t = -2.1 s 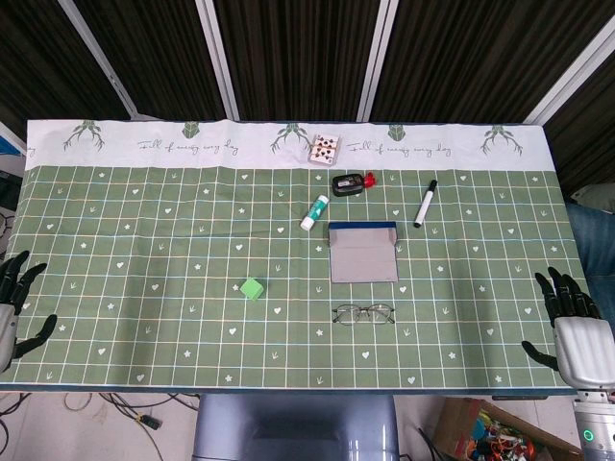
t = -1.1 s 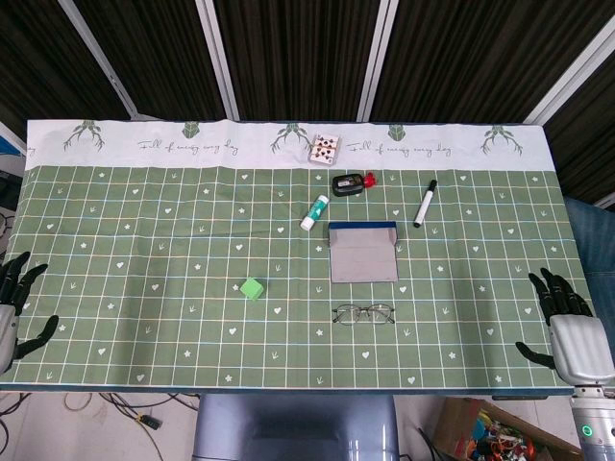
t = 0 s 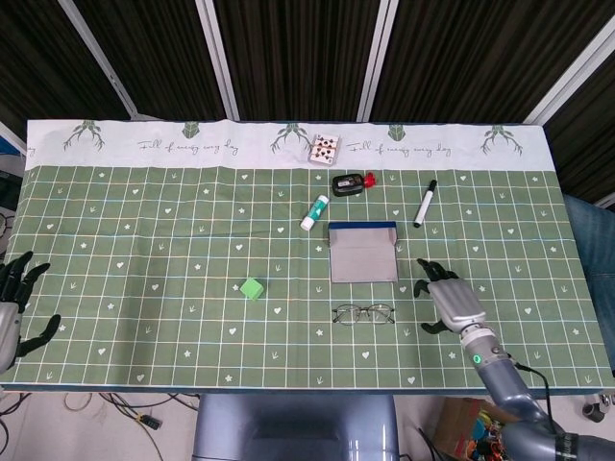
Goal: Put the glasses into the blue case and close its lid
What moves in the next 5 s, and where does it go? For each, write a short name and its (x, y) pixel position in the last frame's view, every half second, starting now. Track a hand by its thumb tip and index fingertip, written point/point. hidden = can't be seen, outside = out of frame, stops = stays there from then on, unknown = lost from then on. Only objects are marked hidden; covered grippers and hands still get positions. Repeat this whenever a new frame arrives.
wire-framed glasses: (363, 314) (363, 314) (363, 314) (363, 314) (363, 314) (363, 313) (361, 305) (359, 286) (359, 259) (358, 246) (358, 244)
right robot hand: (422, 325)/(416, 296) (384, 316)/(381, 296) (369, 317)/(367, 298) (364, 316)/(363, 300) (363, 312)/(363, 303) (362, 311)/(363, 305) (361, 303)/(361, 298) (359, 285)/(359, 279) (359, 258)/(359, 252) (357, 245)/(357, 240) (356, 243)/(355, 238)

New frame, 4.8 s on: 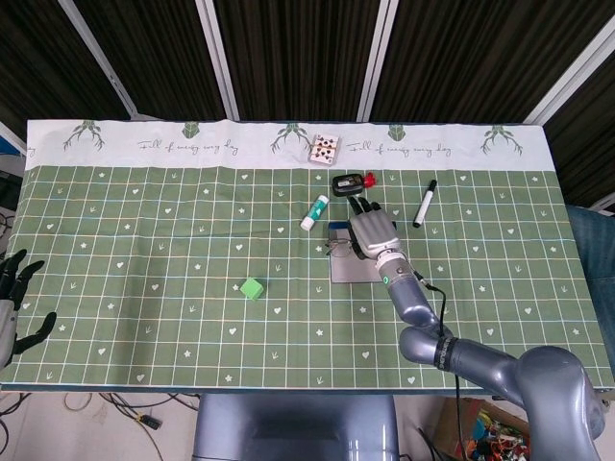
right robot hand: (355, 245)/(354, 239) (358, 241)/(357, 235) (364, 239)/(363, 233) (365, 242)/(364, 236) (365, 240)/(364, 234) (367, 242)/(366, 236) (368, 244)/(367, 237) (367, 252)/(362, 227) (372, 268)/(362, 218) (381, 281)/(371, 230) (377, 282)/(367, 237)

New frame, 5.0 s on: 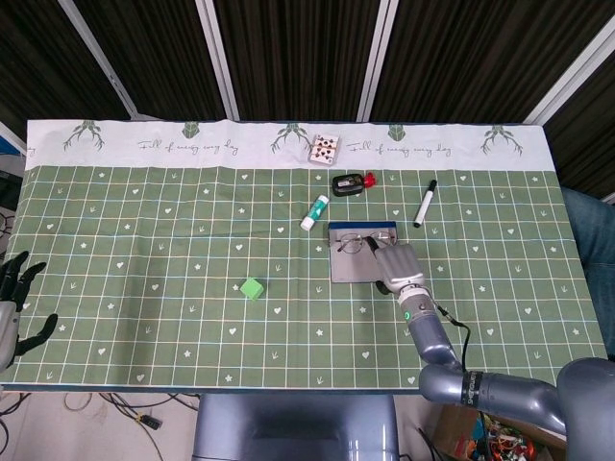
right robot hand: (377, 282)/(367, 237) (375, 275)/(366, 237) (375, 277)/(365, 239) (378, 272)/(369, 235) (380, 267)/(371, 230) (377, 264)/(370, 229) (376, 266)/(368, 228) (378, 288)/(366, 235) (376, 293)/(365, 240) (369, 290)/(360, 239) (365, 284)/(359, 239)

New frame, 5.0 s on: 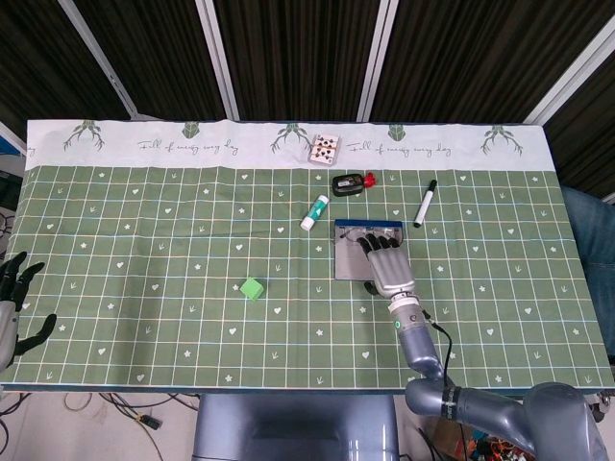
wire-framed glasses: (371, 233) (371, 233) (371, 233) (371, 227) (371, 220) (371, 209) (372, 208) (372, 208) (372, 208) (366, 221) (358, 242)
blue glasses case with grey lining: (369, 250) (369, 250) (369, 249) (369, 240) (369, 230) (370, 219) (369, 214) (369, 212) (369, 213) (364, 225) (357, 246)
right robot hand: (365, 283)/(358, 239) (366, 282)/(359, 239) (367, 280)/(360, 240) (368, 270)/(362, 241) (367, 257)/(363, 234) (370, 245)/(366, 226) (369, 235)/(366, 218) (372, 230)/(371, 220) (372, 232)/(372, 224) (369, 245)/(368, 238) (365, 264)/(364, 256)

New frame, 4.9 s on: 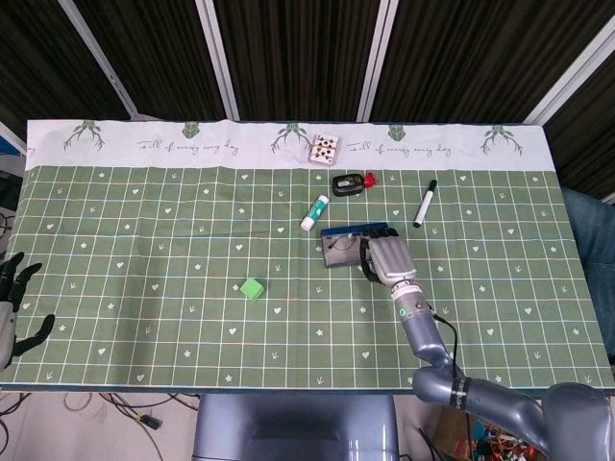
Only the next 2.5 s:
wire-framed glasses: (357, 240) (359, 249) (359, 255) hidden hidden hidden
right robot hand: (364, 264)/(363, 256) (367, 265)/(365, 254) (370, 264)/(367, 248) (371, 256)/(368, 226) (371, 251)/(361, 213) (370, 249)/(354, 202)

